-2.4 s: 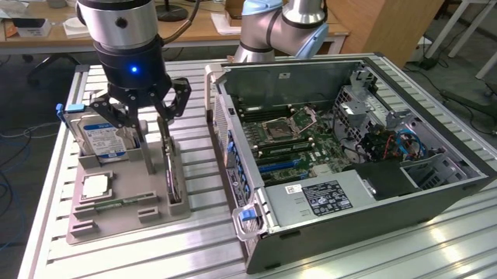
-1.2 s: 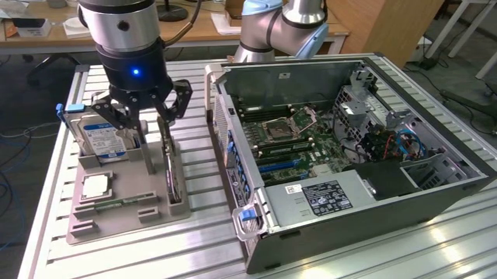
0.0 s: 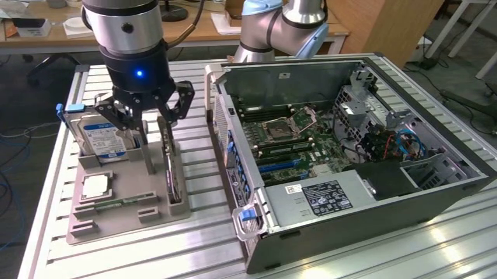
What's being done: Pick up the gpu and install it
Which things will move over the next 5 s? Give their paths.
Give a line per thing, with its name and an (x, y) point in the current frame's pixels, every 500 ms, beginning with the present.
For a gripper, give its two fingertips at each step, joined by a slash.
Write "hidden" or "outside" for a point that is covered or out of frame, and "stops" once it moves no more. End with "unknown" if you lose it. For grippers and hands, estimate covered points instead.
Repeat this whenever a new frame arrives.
gripper: (170, 139)/(147, 144) (170, 139)/(148, 144) (171, 140)/(149, 145) (172, 141)/(150, 145) (173, 141)/(151, 146) (174, 142)/(152, 146) (175, 142)/(154, 147) (176, 143)/(155, 147) stops

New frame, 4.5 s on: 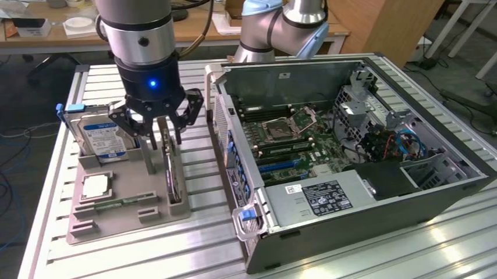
gripper: (178, 144)/(156, 149) (179, 144)/(157, 149) (180, 145)/(158, 150) (180, 145)/(159, 150) (181, 146)/(160, 151) (182, 147)/(161, 151) (182, 147)/(161, 152) (183, 148)/(162, 153) (183, 149)/(162, 154) stops

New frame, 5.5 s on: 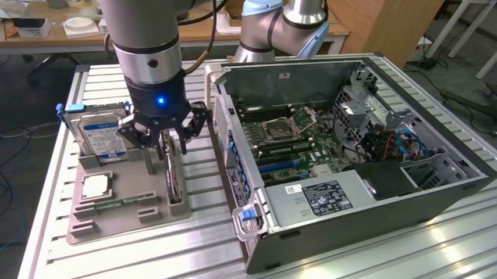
gripper: (183, 153)/(163, 159) (184, 155)/(163, 160) (184, 156)/(163, 161) (184, 157)/(163, 162) (184, 158)/(164, 162) (184, 159)/(164, 163) (183, 160)/(162, 164) (179, 161)/(159, 165) (179, 164)/(159, 168) (180, 167)/(160, 171) (180, 170)/(160, 173)

